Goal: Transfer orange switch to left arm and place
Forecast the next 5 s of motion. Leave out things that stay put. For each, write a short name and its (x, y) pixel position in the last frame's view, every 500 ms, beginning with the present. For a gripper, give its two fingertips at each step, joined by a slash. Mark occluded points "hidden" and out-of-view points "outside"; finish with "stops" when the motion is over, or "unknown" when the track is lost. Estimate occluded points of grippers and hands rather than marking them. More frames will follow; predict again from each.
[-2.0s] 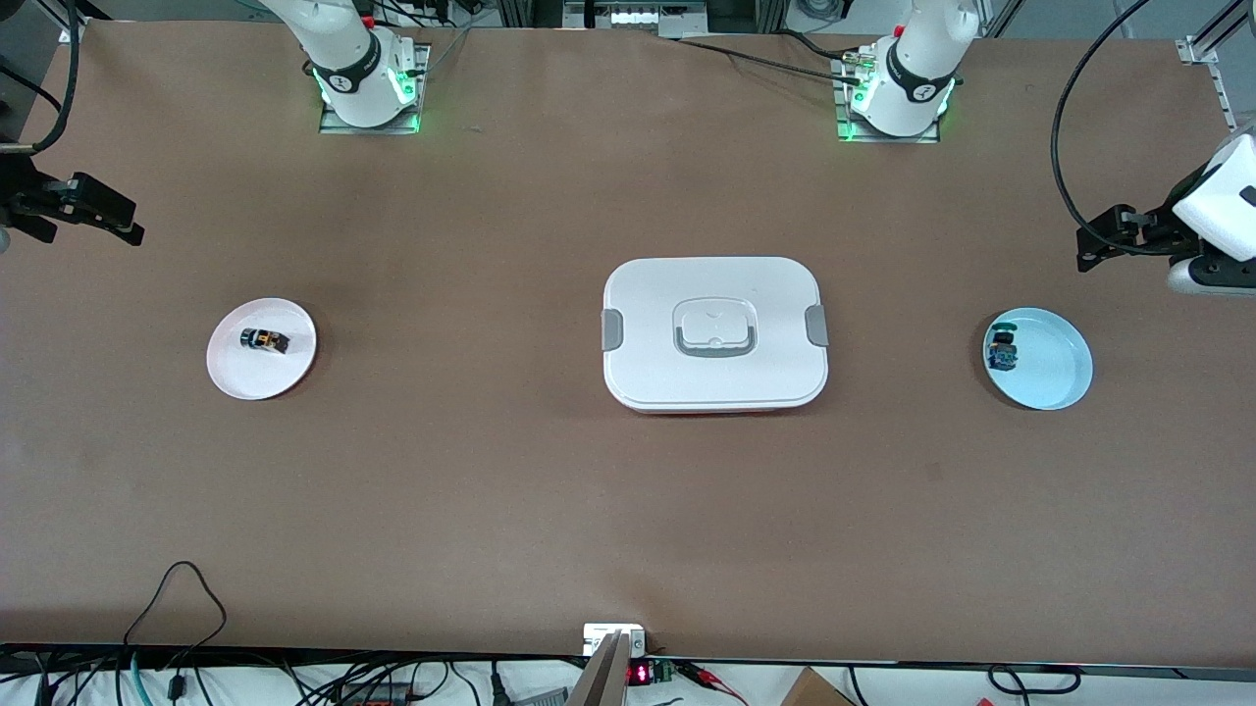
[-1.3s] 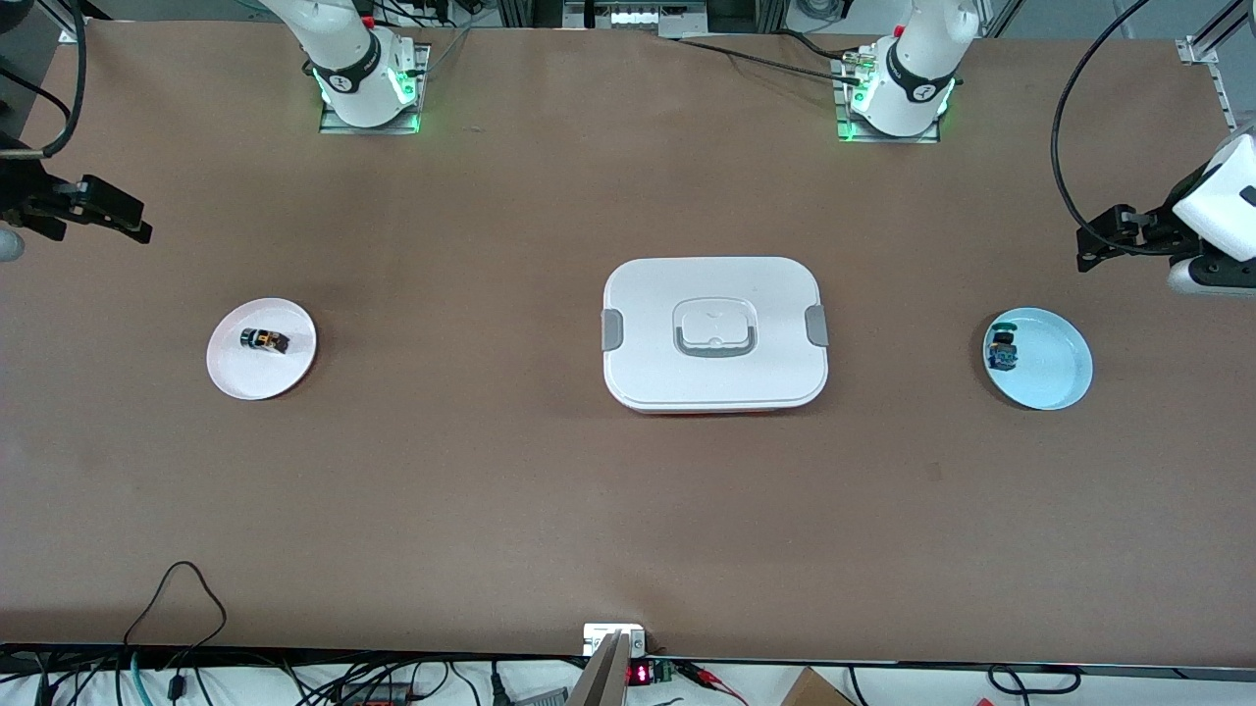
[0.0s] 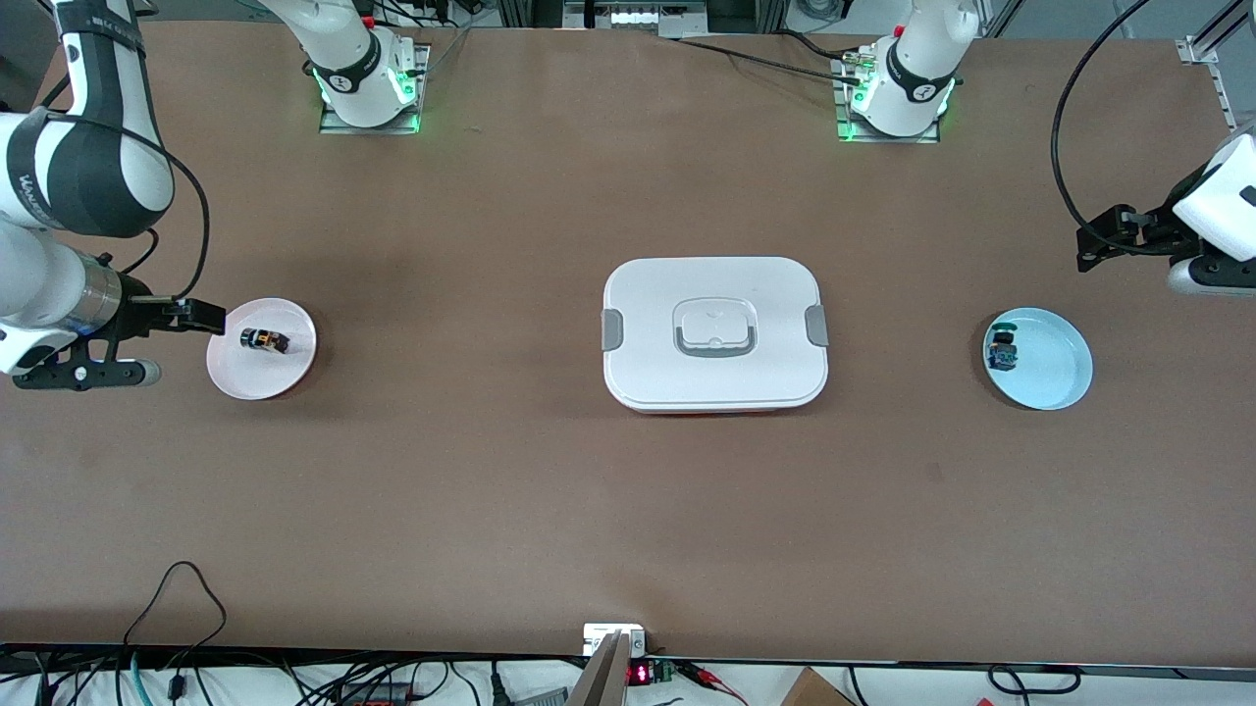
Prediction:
orange and black switch: (265, 339) (265, 339) (265, 339) (265, 339) (265, 339) (265, 339) (266, 336) (268, 331) (274, 324) (283, 316) (292, 308)
robot's right gripper: (148, 330)/(218, 328) (176, 341)/(237, 342) (215, 331)/(268, 333) (229, 339)/(280, 343) (234, 338)/(284, 343) (234, 337)/(283, 342) (240, 338)/(289, 342) (249, 339)/(286, 340) (249, 335)/(287, 333) (236, 339)/(280, 334) (263, 319)/(310, 303)

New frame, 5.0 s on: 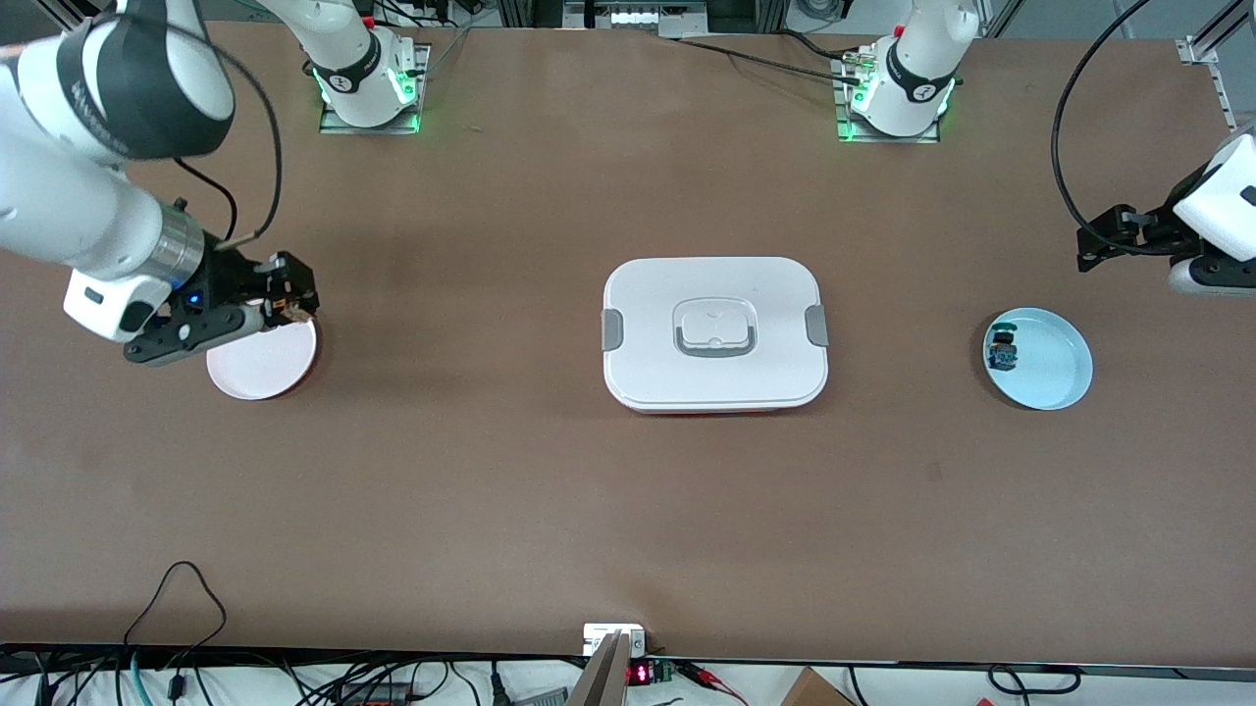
orange and black switch: (292, 308) (347, 282) (402, 257) (511, 221) (593, 202) (631, 206) (669, 209) (694, 211) stops
robot's left gripper: (1083, 265)/(1168, 268) (1083, 265)/(1168, 268) (1082, 267)/(1171, 274) (1070, 233)/(1151, 241) (1018, 218)/(1021, 232) (888, 221)/(887, 228) (754, 228)/(769, 234) (724, 225)/(744, 231) (701, 212)/(724, 221) (687, 205)/(708, 213) (688, 207)/(699, 212)
robot's right gripper: (263, 319)/(310, 303) (293, 305)/(332, 260) (398, 290)/(412, 230) (517, 268)/(514, 208) (635, 227)/(625, 166) (677, 260)/(679, 199) (702, 249)/(705, 187) (710, 241)/(712, 179) stops

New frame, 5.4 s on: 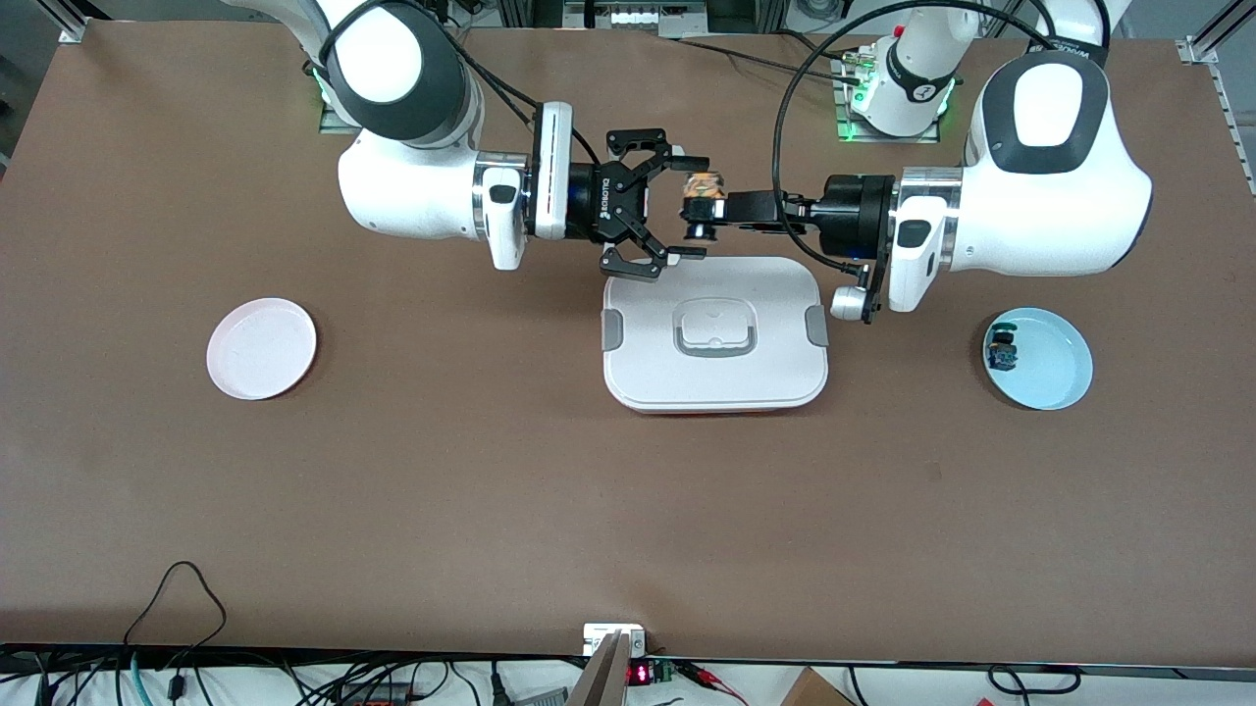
orange and black switch: (701, 206) (769, 208) (836, 212) (916, 254) (1007, 302) (1042, 336) (1071, 365) stops
robot's left gripper: (693, 209)/(703, 214) (744, 205)/(752, 208) (834, 211)/(840, 214) (915, 255)/(929, 254) (999, 301)/(1019, 300) (1059, 360)/(1080, 361) (1064, 363)/(1085, 365) (1056, 362)/(1076, 365) (1058, 369)/(1080, 371) (1079, 390)/(1141, 396) (1109, 401)/(1187, 410)
robot's right gripper: (707, 249)/(709, 167) (707, 248)/(710, 166) (679, 272)/(686, 190) (549, 321)/(561, 240) (428, 349)/(440, 270) (400, 351)/(415, 280) (358, 335)/(392, 294) (287, 278)/(344, 268) (172, 288)/(249, 284) (98, 265)/(168, 271) (108, 244)/(181, 248)

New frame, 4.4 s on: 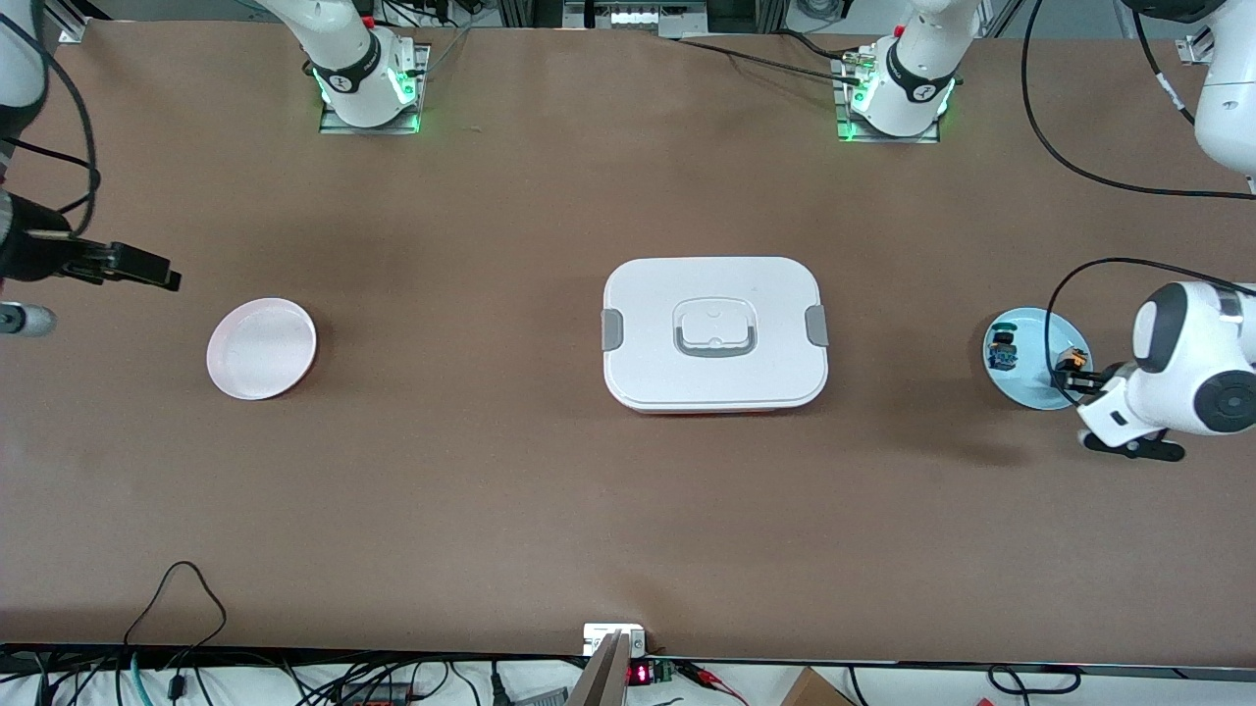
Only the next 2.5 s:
robot's left gripper: (1064, 379)/(1116, 385) (1102, 408)/(1177, 416) (1136, 341)/(1227, 350) (1137, 303)/(1223, 312) (1078, 258)/(1157, 266) (1090, 232)/(1165, 236)
robot's right gripper: (106, 276)/(175, 282) (107, 244)/(181, 249) (95, 234)/(172, 238) (90, 233)/(168, 236) (91, 227)/(170, 226) (98, 226)/(178, 223)

